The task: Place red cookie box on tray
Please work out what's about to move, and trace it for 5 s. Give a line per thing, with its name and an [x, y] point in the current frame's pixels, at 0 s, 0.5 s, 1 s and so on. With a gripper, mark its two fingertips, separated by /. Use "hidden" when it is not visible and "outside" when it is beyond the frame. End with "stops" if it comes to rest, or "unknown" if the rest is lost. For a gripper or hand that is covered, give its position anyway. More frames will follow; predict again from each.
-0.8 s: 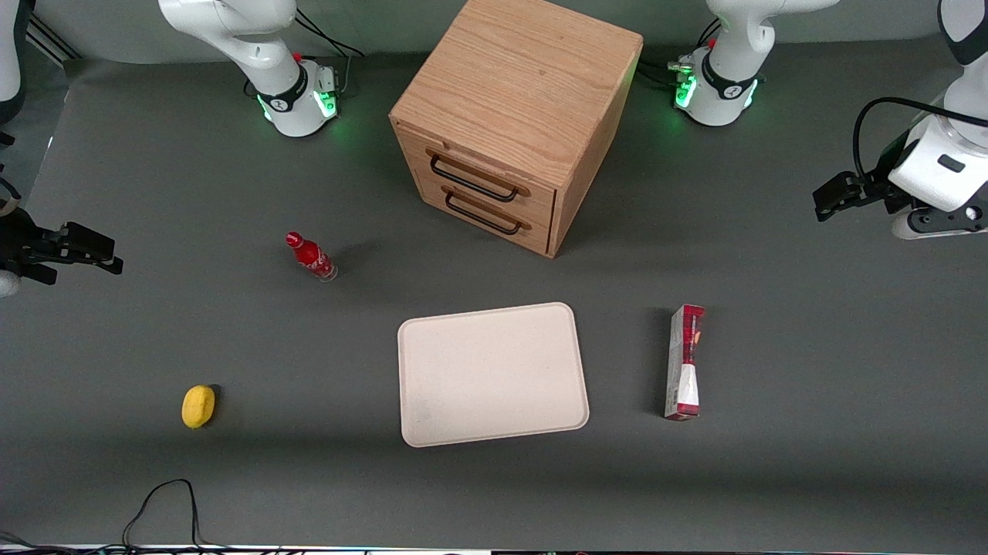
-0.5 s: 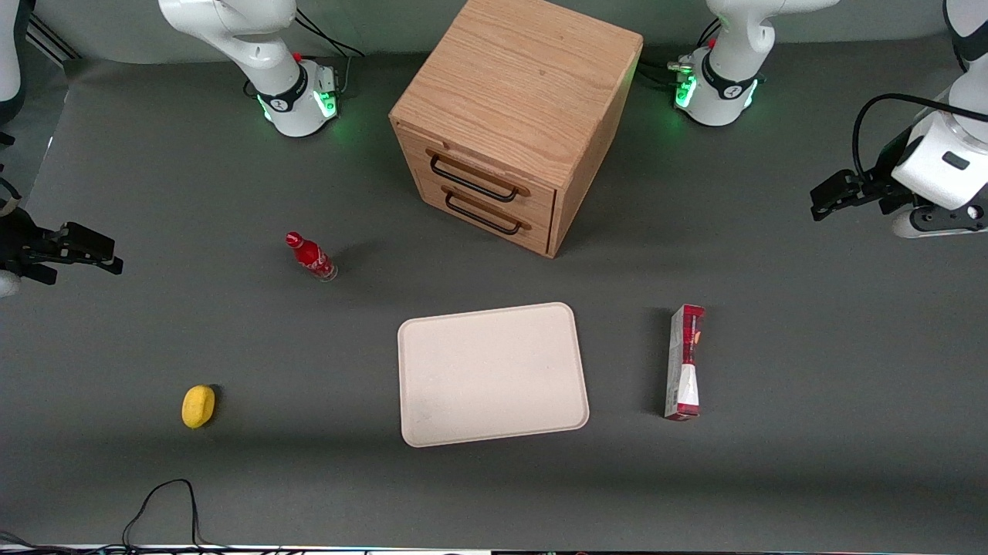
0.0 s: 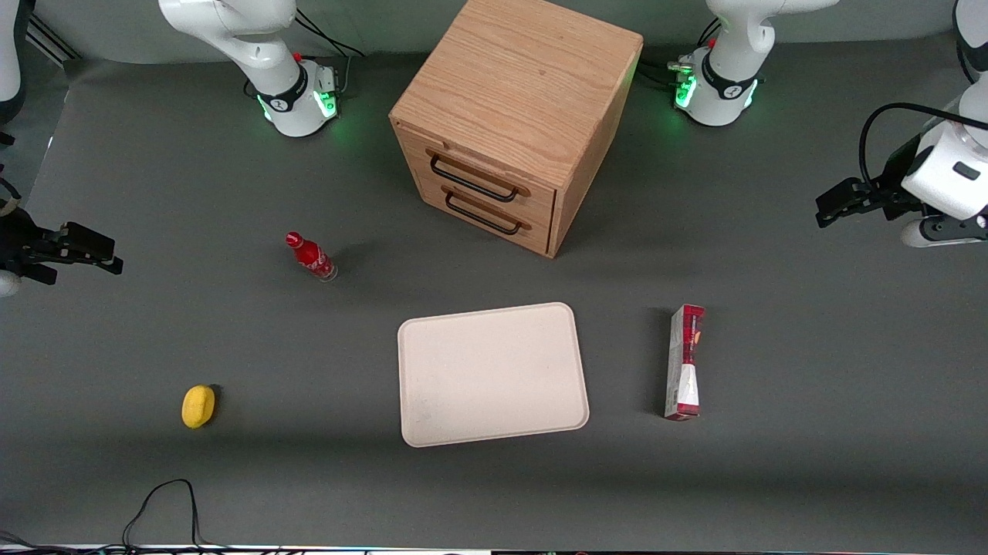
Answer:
red cookie box: [685, 362] [685, 362] [685, 362] [685, 362] [685, 362] [685, 362] [685, 362] [690, 362] [702, 359] [763, 318] [775, 303]
gripper: [821, 222]/[883, 215] [823, 230]/[887, 225] [748, 291]/[814, 289] [730, 316]/[792, 313] [702, 342]/[756, 339] [678, 352]/[722, 349] [666, 354]/[708, 352] [679, 355]/[691, 354] [697, 353]/[699, 353] [762, 301]/[764, 301] [774, 289]/[777, 289]

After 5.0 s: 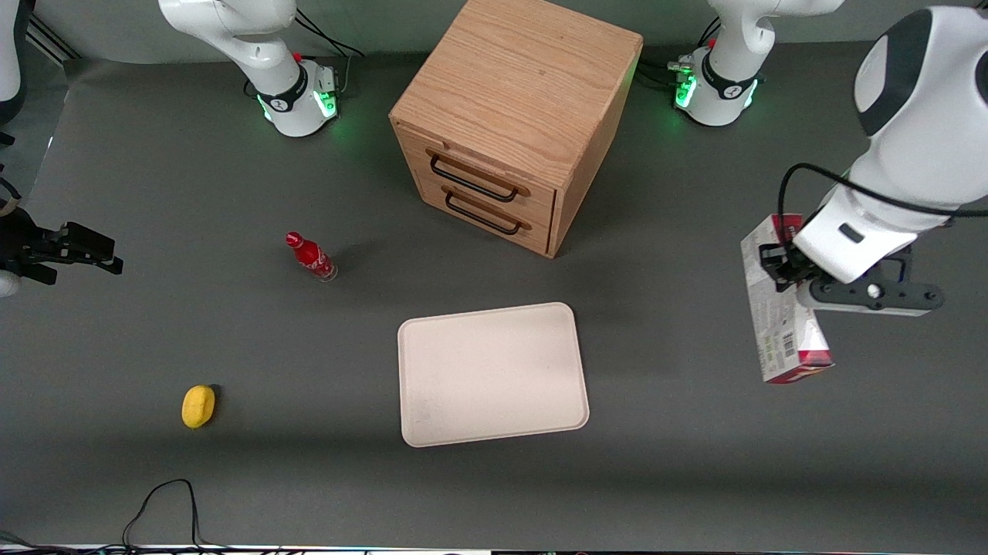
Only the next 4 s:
red cookie box: [786, 299] [639, 353] [575, 376] [558, 370] stops
gripper: [779, 287]/[782, 287] [631, 343]/[633, 342] [566, 367]/[568, 367] [552, 363]/[554, 363] [553, 363]/[556, 363] [539, 365]/[573, 363] [572, 364]/[623, 357] [692, 342]/[753, 338] [791, 273]/[854, 266]

